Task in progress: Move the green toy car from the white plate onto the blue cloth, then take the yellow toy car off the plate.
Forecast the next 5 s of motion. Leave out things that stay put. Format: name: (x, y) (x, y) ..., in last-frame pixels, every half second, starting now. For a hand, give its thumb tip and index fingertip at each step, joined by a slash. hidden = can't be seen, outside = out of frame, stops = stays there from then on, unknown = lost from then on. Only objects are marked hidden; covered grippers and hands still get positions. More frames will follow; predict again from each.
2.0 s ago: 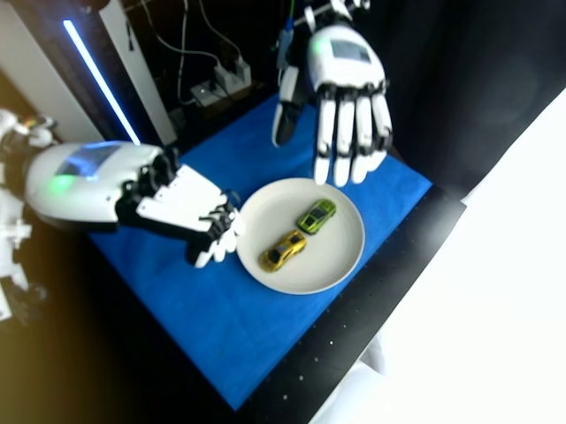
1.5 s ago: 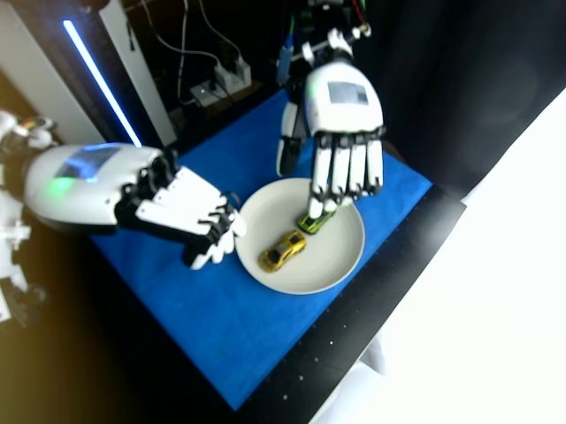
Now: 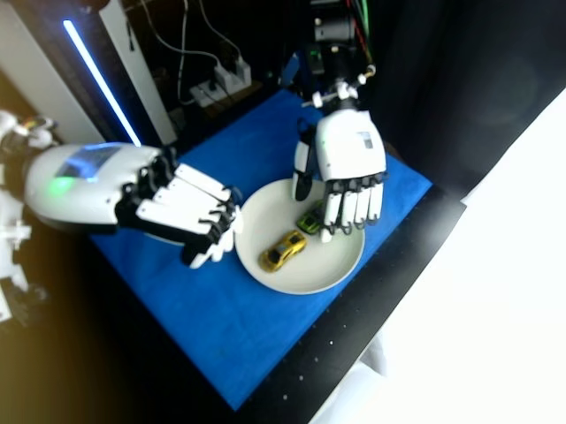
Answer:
green toy car: (316, 216) (315, 216) (311, 214) (309, 212) (308, 195) (287, 156) (271, 139) (264, 131) (229, 159) (220, 164) (220, 164)
left robot hand: (187, 239)/(239, 228) (187, 237)/(240, 227) (186, 236)/(237, 228) (186, 236)/(233, 230) (186, 236)/(235, 229) (185, 236)/(233, 232) (184, 237)/(232, 234) (183, 238)/(233, 236) (183, 238)/(234, 237) (195, 238)/(246, 236) (227, 237)/(281, 235)
right robot hand: (299, 198)/(325, 239) (303, 201)/(328, 239) (304, 204)/(322, 224) (302, 201)/(318, 222) (302, 185)/(318, 203) (282, 148)/(292, 161) (266, 127)/(272, 137) (259, 120)/(264, 130) (250, 111)/(273, 145) (263, 106)/(298, 133) (275, 105)/(310, 126)

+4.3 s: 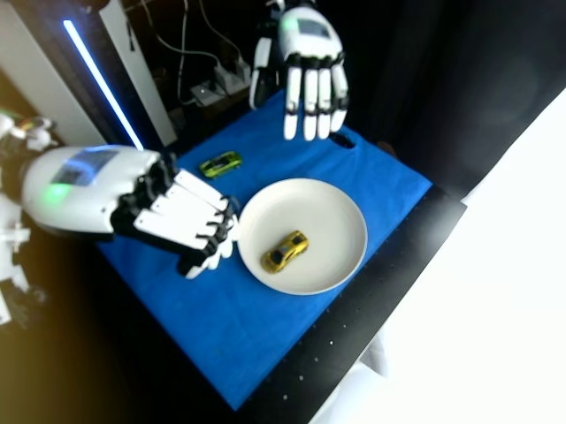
left robot hand: (184, 238)/(235, 237) (210, 238)/(263, 234) (253, 235)/(309, 236) (263, 227)/(316, 242) (274, 228)/(317, 240) (275, 231)/(312, 241) (272, 235)/(307, 245) (272, 238)/(306, 247) (273, 240)/(305, 249) (273, 241)/(301, 251) (273, 241)/(296, 251)
right robot hand: (255, 107)/(289, 138) (276, 105)/(311, 126) (273, 105)/(308, 125) (275, 106)/(308, 125) (283, 107)/(300, 115) (282, 107)/(296, 113) (282, 106)/(294, 111) (283, 106)/(292, 108) stops

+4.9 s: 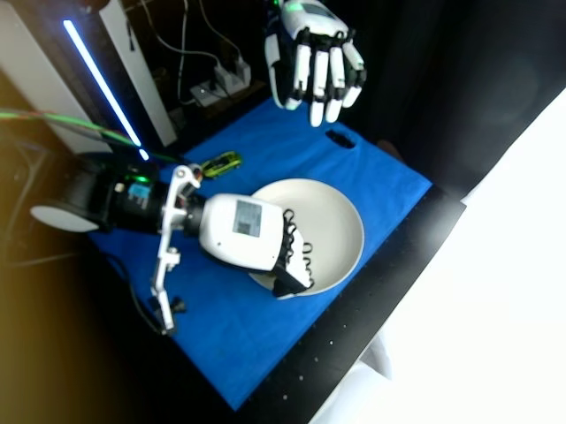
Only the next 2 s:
yellow toy car: hidden hidden hidden (206, 226) (178, 216)
left robot hand: (273, 242)/(295, 253) (272, 238)/(296, 246) (233, 225)/(262, 226) (195, 213)/(228, 210) (170, 203)/(200, 210)

